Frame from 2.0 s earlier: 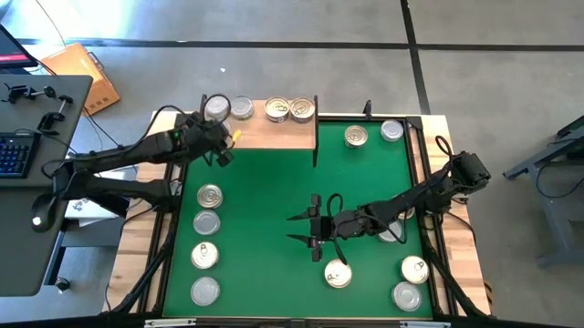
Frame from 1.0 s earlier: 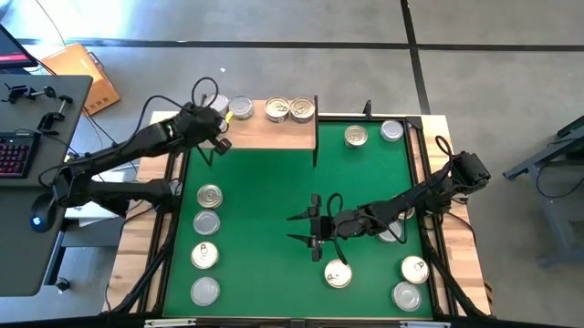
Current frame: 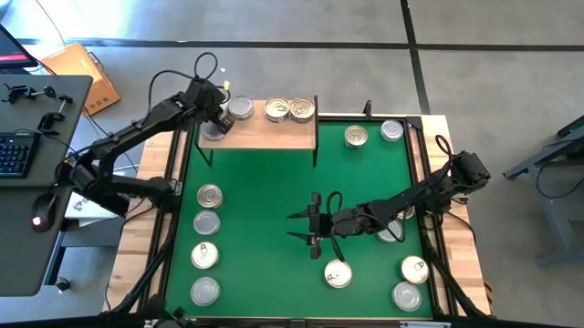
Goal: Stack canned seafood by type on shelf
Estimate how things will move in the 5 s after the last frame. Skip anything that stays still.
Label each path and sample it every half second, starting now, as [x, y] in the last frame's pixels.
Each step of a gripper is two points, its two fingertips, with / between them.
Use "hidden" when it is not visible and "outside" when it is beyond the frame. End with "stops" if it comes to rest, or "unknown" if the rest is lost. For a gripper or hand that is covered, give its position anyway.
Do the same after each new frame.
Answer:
gold pull-tab can: [338, 273] [338, 273] [338, 273] [332, 268] [302, 241] [293, 231] [292, 229] [291, 228] stops
robot's left gripper: [220, 108]/[220, 108] [217, 101]/[217, 101] [249, 141]/[249, 141] [256, 181]/[256, 181] [270, 215]/[270, 215] [292, 228]/[292, 228] [294, 218]/[294, 218] [295, 219]/[295, 219] [295, 219]/[295, 219] [294, 216]/[294, 216] [294, 212]/[294, 212]
robot's right gripper: [287, 232]/[287, 218] [289, 234]/[290, 220] [331, 282]/[331, 275] [336, 276]/[336, 275] [295, 243]/[296, 243] [313, 256]/[313, 256] [318, 257]/[318, 257] [310, 252]/[311, 247] [310, 253]/[311, 245] [309, 253]/[310, 244] [308, 249]/[308, 240]

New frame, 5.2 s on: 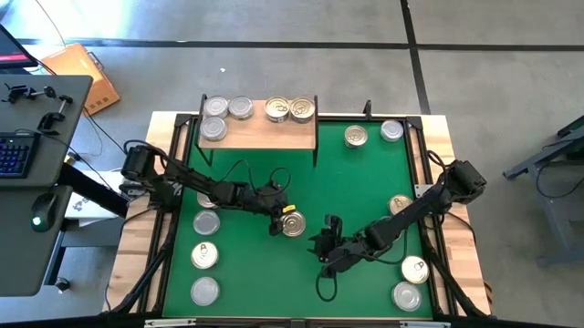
gold pull-tab can: [292, 223] [293, 221] [287, 219] [289, 218] [288, 219] [286, 209] [286, 166] [294, 134] [298, 132] stops
robot's left gripper: [293, 211]/[293, 211] [293, 210]/[293, 210] [290, 212]/[290, 212] [290, 211]/[290, 211] [276, 198]/[276, 198] [260, 204]/[260, 204] [246, 206]/[246, 206] stops
robot's right gripper: [307, 249]/[308, 240] [305, 235]/[306, 227] [302, 233]/[303, 225] [300, 231]/[300, 214] [294, 226]/[290, 208] [288, 227]/[286, 216] [286, 168]/[286, 157] [298, 139]/[300, 129] [294, 149]/[296, 131] [284, 146]/[287, 132] [328, 146]/[329, 141]

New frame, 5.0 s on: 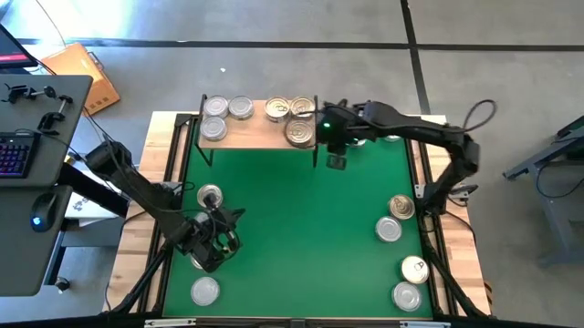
gold pull-tab can: [356, 137] [356, 137] [356, 137] [343, 155] [319, 191] [296, 227] [288, 235] [290, 232] [295, 226] [300, 219] [297, 220]
robot's left gripper: [245, 210]/[245, 210] [252, 207]/[252, 207] [263, 206]/[263, 206] [263, 211]/[263, 211] [263, 210]/[263, 210] [276, 222]/[276, 222] [286, 228]/[286, 228] [292, 224]/[292, 224] [290, 223]/[290, 223] [291, 222]/[291, 222] [281, 215]/[281, 215]
robot's right gripper: [328, 146]/[329, 141] [353, 141]/[353, 140] [351, 138]/[351, 138] [342, 161]/[342, 161] [331, 204]/[331, 204] [298, 236]/[298, 236] [295, 249]/[295, 249] [299, 247]/[299, 247] [300, 246]/[301, 241] [314, 228]/[316, 212] [304, 222]/[301, 205]

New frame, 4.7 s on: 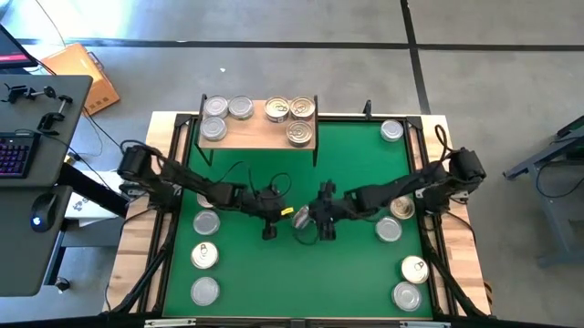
gold pull-tab can: [302, 217] [294, 223] [286, 225] [285, 225] [286, 225] [286, 226] [287, 225] [289, 220] [292, 214] stops
robot's left gripper: [289, 218]/[289, 218] [282, 227]/[282, 227] [289, 220]/[290, 232] [279, 215]/[279, 233] [269, 217]/[271, 235] [280, 215]/[282, 232] [277, 219]/[283, 235] [284, 215]/[292, 230] [291, 205]/[298, 220] [296, 207]/[301, 219] [289, 209]/[292, 219]
robot's right gripper: [311, 222]/[311, 205] [299, 226]/[297, 210] [291, 230]/[294, 213] [300, 252]/[304, 235] [301, 248]/[306, 231] stops

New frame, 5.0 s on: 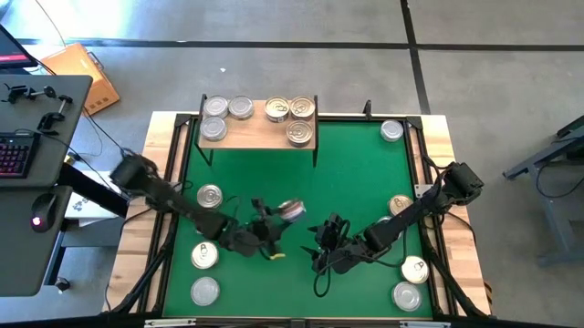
gold pull-tab can: [292, 210] [283, 181] [274, 151] [271, 139] [272, 138] [273, 135] [273, 130] [273, 130] [275, 131] stops
robot's left gripper: [289, 209]/[292, 219] [266, 180]/[270, 190] [268, 144]/[270, 153] [270, 135]/[271, 147] [271, 134]/[272, 146] [272, 127]/[275, 145] [273, 124]/[277, 143] [258, 110]/[263, 119] [267, 124]/[269, 128] [273, 112]/[275, 115] [271, 107]/[272, 108]

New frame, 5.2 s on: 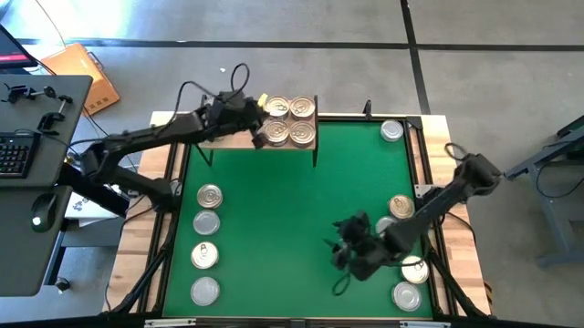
silver can: [389, 229] hidden hidden [365, 237] [337, 245] [325, 257] [323, 256] [315, 261] [315, 262] [314, 261] [308, 245]
robot's left gripper: [270, 114]/[270, 115] [270, 176]/[270, 176] [261, 207]/[261, 207] [257, 220]/[257, 220] [270, 233]/[270, 233] [273, 225]/[273, 225] [280, 228]/[280, 228] [300, 241]/[300, 241] [306, 262]/[306, 262] [306, 257]/[306, 257] [301, 241]/[301, 241]
robot's right gripper: [323, 239]/[332, 224] [376, 234]/[382, 228] [386, 227]/[386, 227] [360, 236]/[360, 236] [311, 237]/[311, 237] [311, 241]/[311, 241] [343, 250]/[343, 250] [319, 243]/[319, 243] [322, 253]/[322, 253] [332, 270]/[332, 270] [331, 263]/[331, 263]

